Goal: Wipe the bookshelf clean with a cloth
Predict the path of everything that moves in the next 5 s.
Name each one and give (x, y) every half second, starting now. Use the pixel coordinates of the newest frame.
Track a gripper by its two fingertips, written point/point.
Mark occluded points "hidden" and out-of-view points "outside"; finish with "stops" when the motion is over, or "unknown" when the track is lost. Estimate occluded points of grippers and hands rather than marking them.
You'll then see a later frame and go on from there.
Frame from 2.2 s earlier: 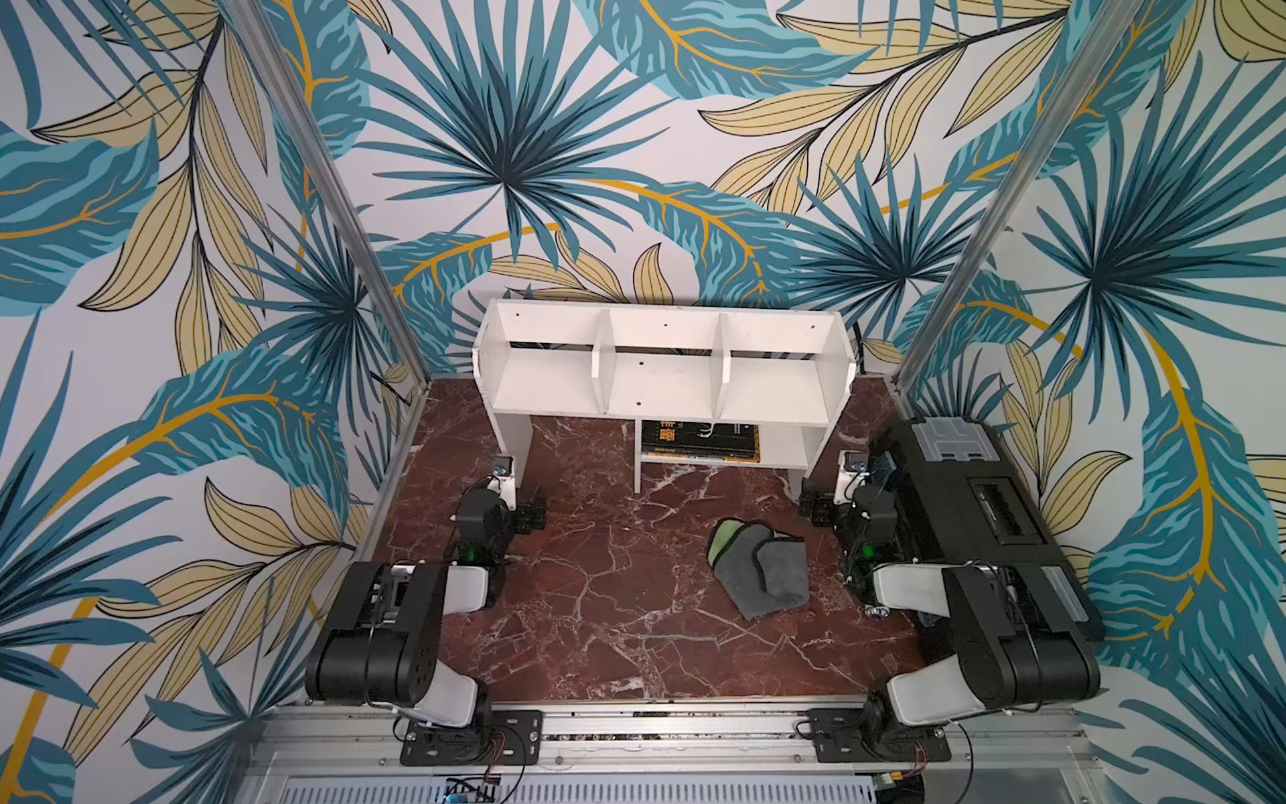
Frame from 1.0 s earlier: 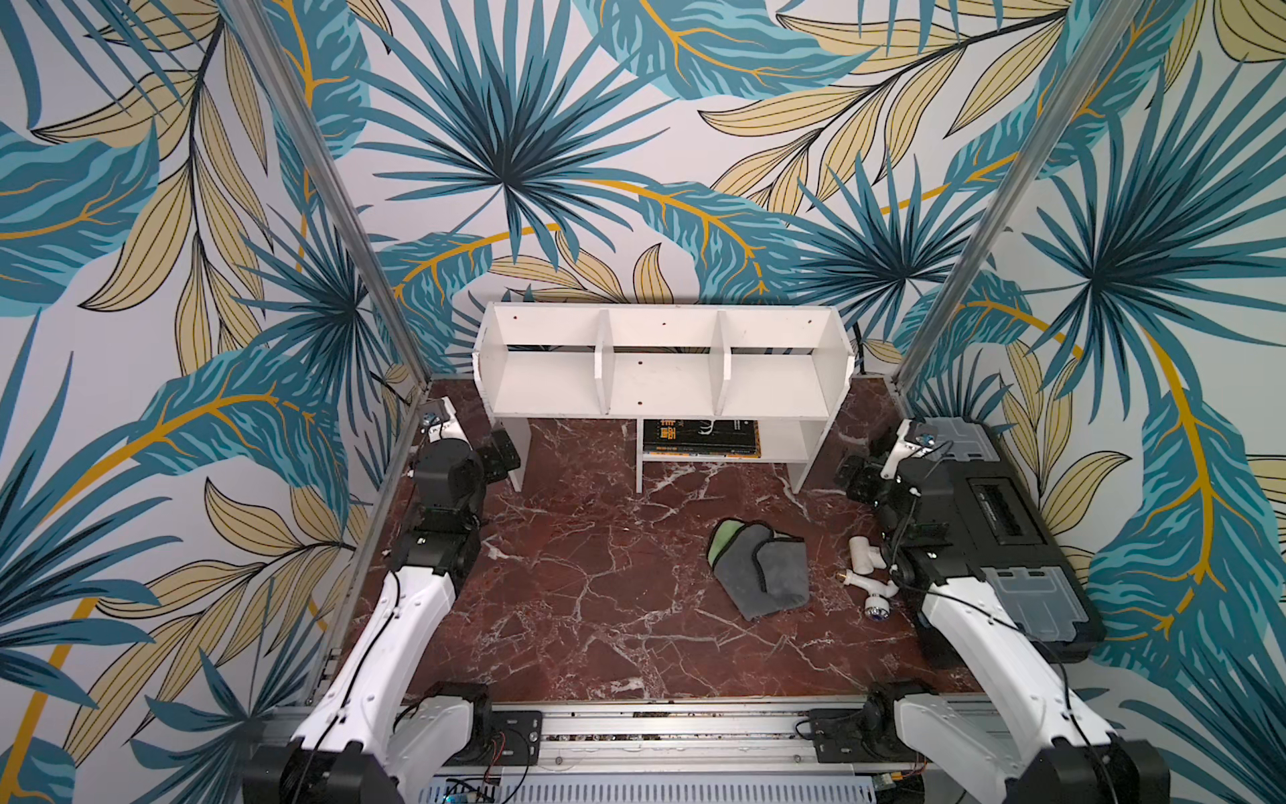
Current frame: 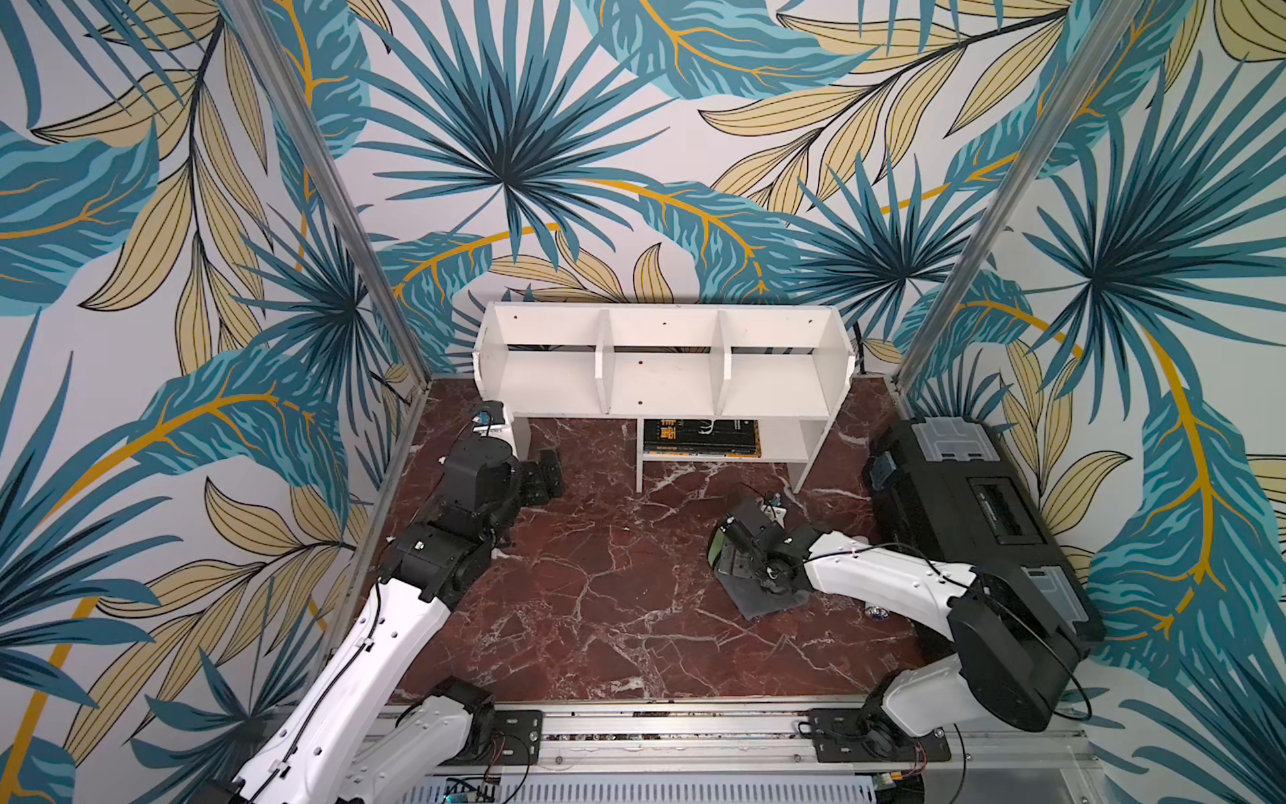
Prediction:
grey and green cloth: (758, 565) (733, 549) (701, 529) (649, 476) (693, 479) (713, 480) (692, 483) (745, 482) (787, 480) (804, 478) (739, 459)
robot's left gripper: (507, 457)/(557, 450) (484, 437)/(542, 425) (448, 371)/(507, 355) (482, 373)/(513, 366) (490, 378)/(499, 377) (488, 380)/(495, 379) stops
robot's right gripper: (733, 553)/(783, 564) (752, 570)/(755, 571) (705, 535)/(708, 535) (659, 487)/(662, 487) (648, 502)/(650, 502) (732, 482)/(735, 482) (662, 481)/(665, 481) (799, 481)/(802, 482) (718, 484)/(720, 484) (814, 481)/(817, 482) (814, 450)/(817, 450)

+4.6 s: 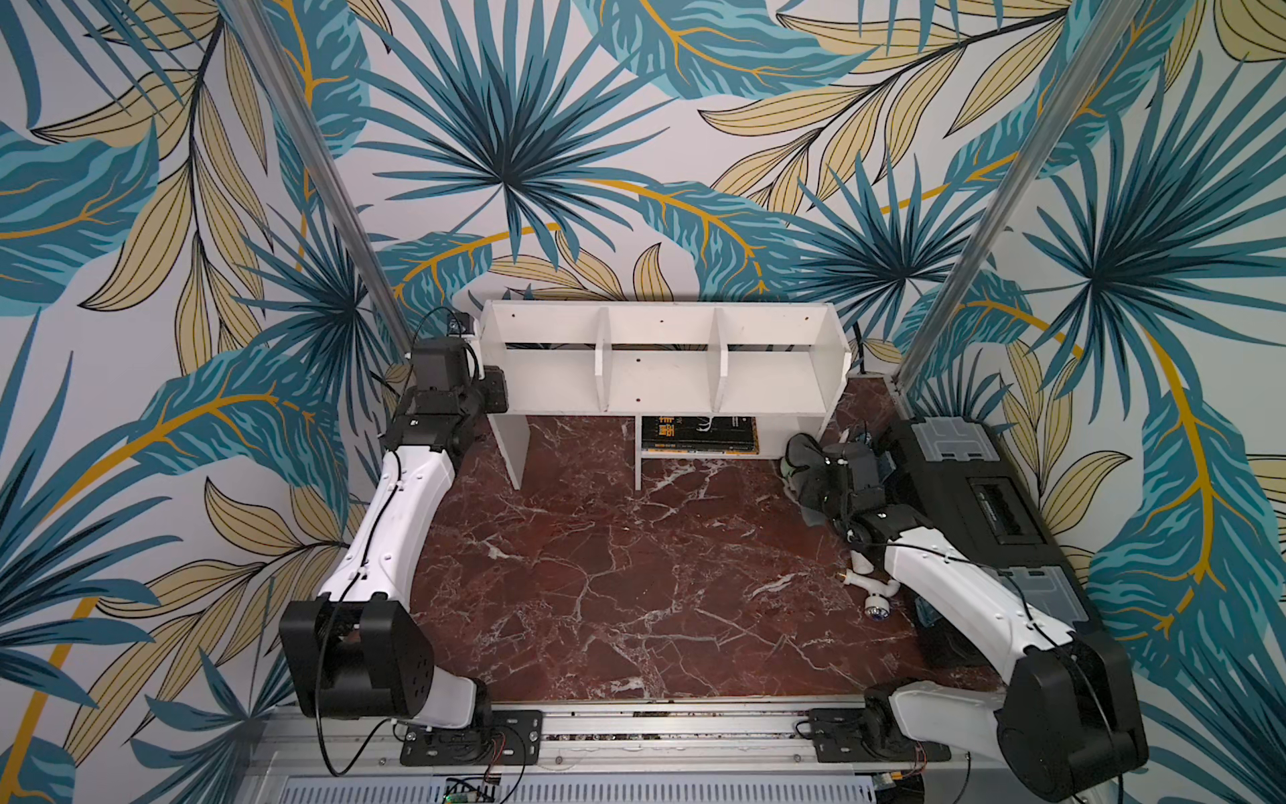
grey and green cloth: (808, 474) (729, 457) (715, 444) (782, 468) (806, 504) (800, 493) (727, 495) (660, 470) (645, 474) (602, 448) (543, 428)
robot's right gripper: (820, 477)/(823, 479) (794, 454)/(797, 455) (672, 445)/(675, 444) (837, 450)/(840, 452) (817, 491)/(821, 492) (813, 511)/(816, 512) (737, 489)/(740, 489) (661, 442)/(665, 442) (651, 483)/(654, 483) (619, 425)/(623, 425) (540, 435)/(543, 434)

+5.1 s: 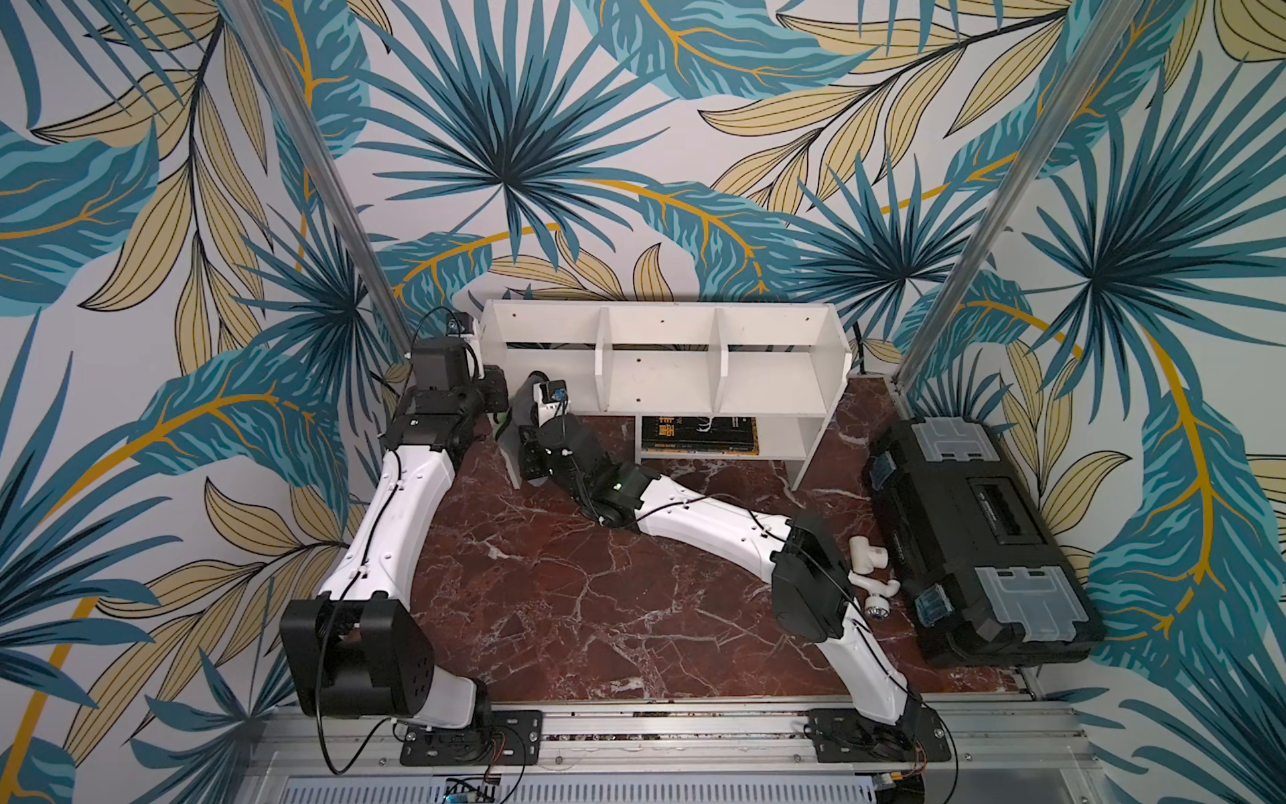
grey and green cloth: (526, 426) (518, 482) (508, 458) (539, 487) (595, 490) (642, 513) (660, 518) (662, 518) (663, 517) (644, 496) (639, 496)
robot's left gripper: (482, 374)/(489, 373) (484, 376)/(491, 375) (482, 377)/(490, 376) (482, 377)/(490, 376) (482, 377)/(489, 376) (477, 378)/(490, 376) (424, 404)/(464, 394) (620, 483)/(646, 491) (652, 500)/(656, 501) (614, 469)/(616, 469) (615, 477)/(618, 477)
robot's right gripper: (525, 428)/(529, 428) (520, 479)/(523, 478) (508, 443)/(511, 442) (527, 491)/(530, 490) (615, 458)/(619, 457) (660, 515)/(663, 515) (670, 507)/(673, 506) (659, 524)/(665, 522) (656, 521)/(663, 519) (640, 520)/(667, 511) (645, 510)/(648, 509)

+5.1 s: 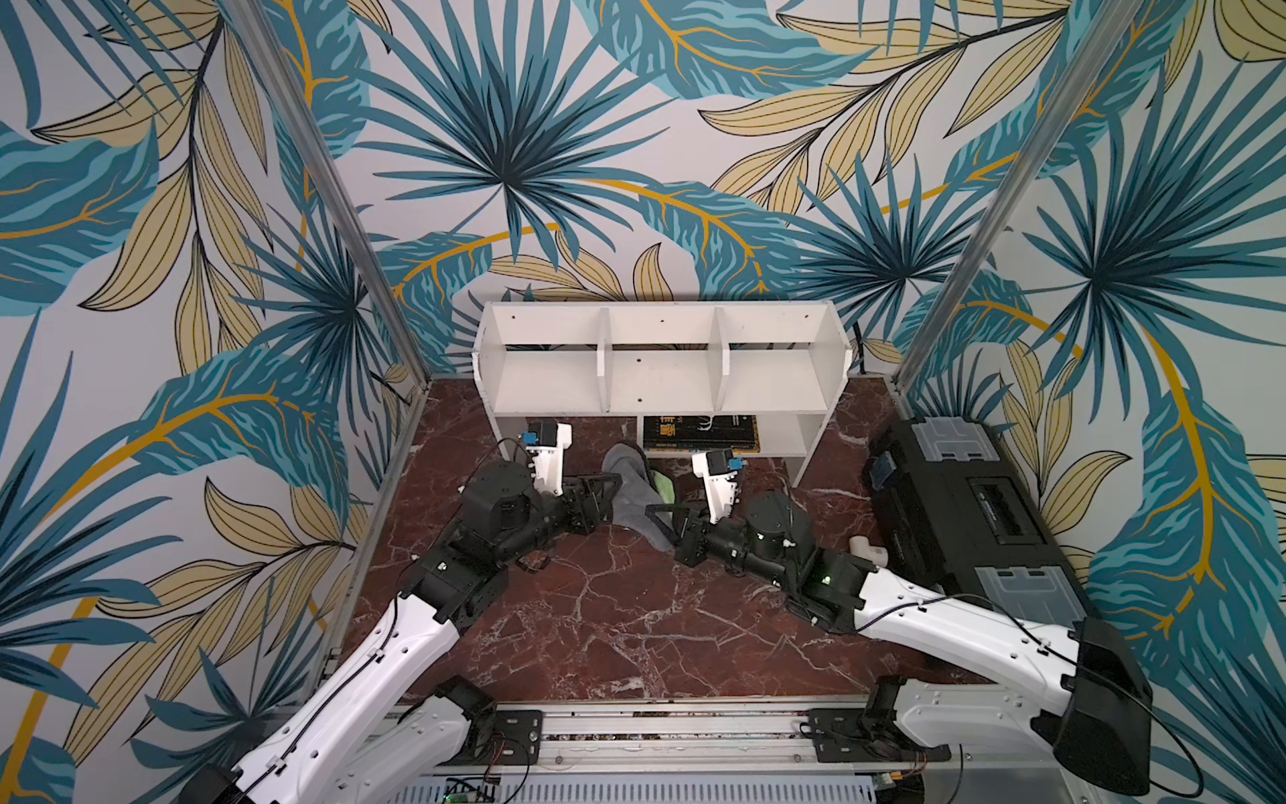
grey and green cloth: (639, 496) (728, 430) (802, 370) (769, 378) (789, 355) (785, 366) (776, 378) (783, 376) (782, 354) (777, 379) (779, 373)
robot's left gripper: (604, 478)/(618, 478) (451, 378)/(510, 367) (445, 379)/(498, 364) (477, 378)/(503, 372) (487, 378)/(494, 377) stops
robot's right gripper: (650, 509)/(651, 509) (758, 438)/(760, 438) (814, 381)/(816, 381) (776, 410)/(778, 411) (784, 370)/(786, 370) (785, 396)/(787, 396) (755, 383)/(757, 383) (796, 379)/(798, 379) (777, 340)/(779, 340) (775, 394)/(777, 394) (791, 373)/(794, 373)

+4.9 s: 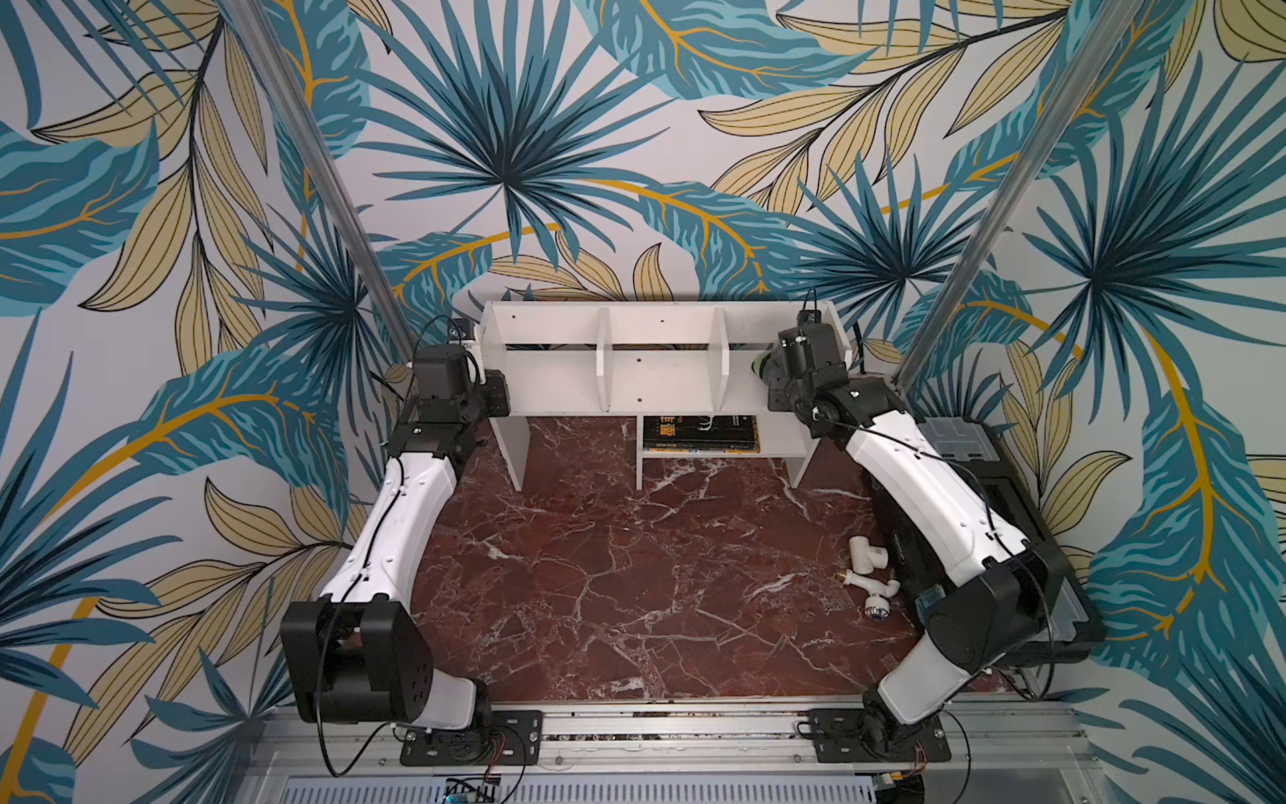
grey and green cloth: (784, 372) (766, 367) (818, 321) (834, 386) (762, 376) (778, 376) (758, 378) (748, 347) (696, 339) (649, 363) (650, 366)
robot's right gripper: (793, 380)/(796, 380) (754, 392)/(755, 392) (835, 346)/(838, 346) (826, 403)/(828, 403) (768, 386)/(770, 386) (791, 389)/(793, 389) (759, 385)/(761, 386) (807, 377)/(809, 377) (702, 317)/(705, 317) (657, 383)/(659, 383) (677, 358)/(679, 358)

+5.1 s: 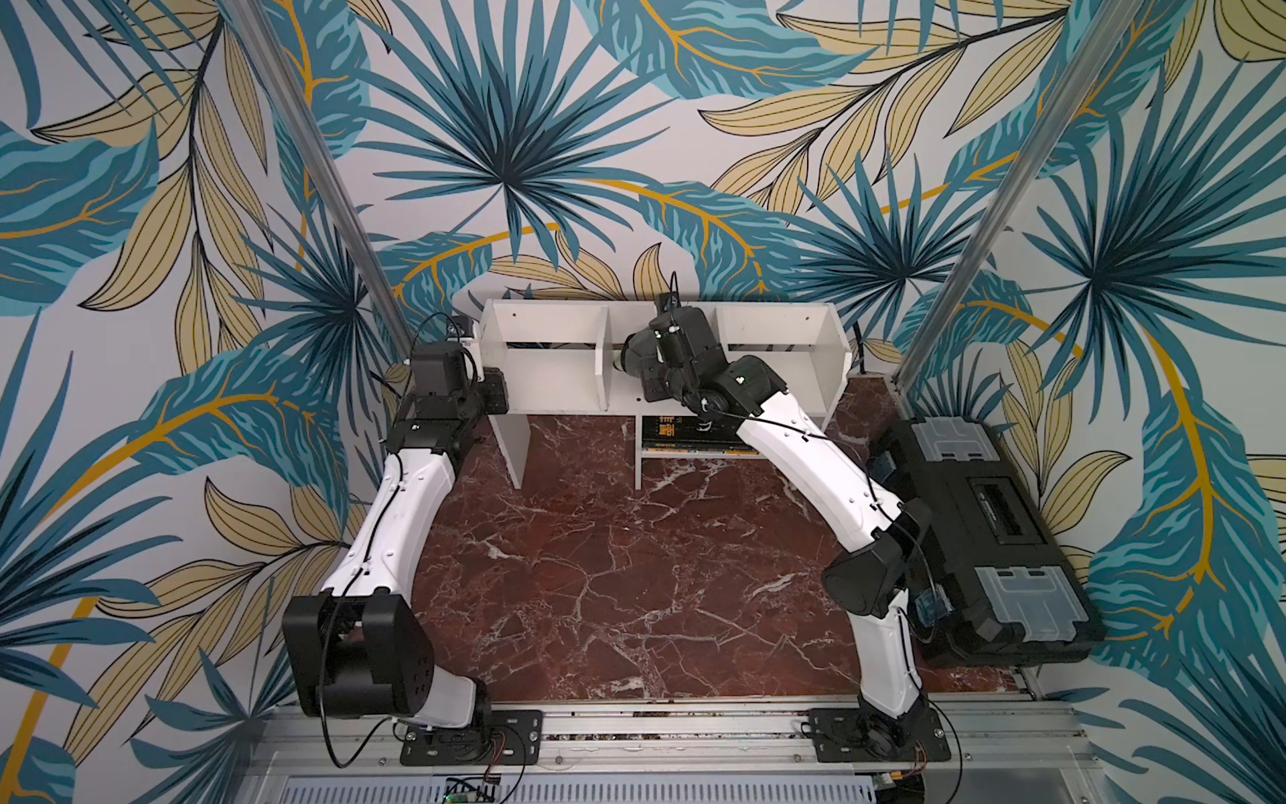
robot's right gripper: (658, 363)/(660, 363) (645, 397)/(678, 388) (642, 361)/(678, 355) (663, 384)/(677, 381) (638, 364)/(644, 363) (658, 385)/(664, 384) (665, 350)/(671, 348) (653, 391)/(659, 390) (660, 366)/(666, 365) (640, 388)/(646, 387) (673, 374)/(680, 372)

